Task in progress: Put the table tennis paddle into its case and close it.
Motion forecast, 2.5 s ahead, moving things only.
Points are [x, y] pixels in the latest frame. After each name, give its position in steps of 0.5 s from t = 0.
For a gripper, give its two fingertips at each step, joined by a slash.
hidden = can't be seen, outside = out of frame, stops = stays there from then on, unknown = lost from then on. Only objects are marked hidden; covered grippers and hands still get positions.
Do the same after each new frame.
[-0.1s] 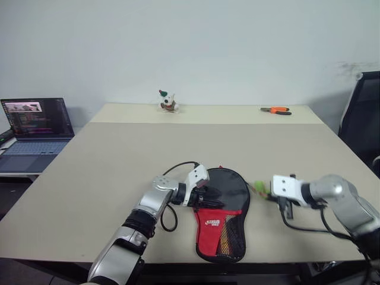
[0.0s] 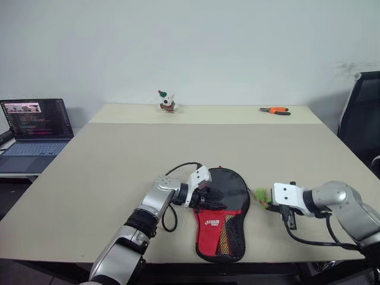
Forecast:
green plush zipper charm: [262, 197] [264, 224] [265, 251] [262, 273] [242, 276] [234, 277]
left gripper: [227, 207]/[223, 195] [231, 206]/[228, 194] [235, 204]/[232, 192] [239, 203]/[236, 191] [224, 199]/[220, 187] [191, 192]/[185, 181]
right gripper: [264, 207]/[266, 204] [266, 235]/[267, 231] [267, 263]/[269, 258] [264, 284]/[266, 279] [259, 234]/[263, 222] [255, 190]/[259, 175]

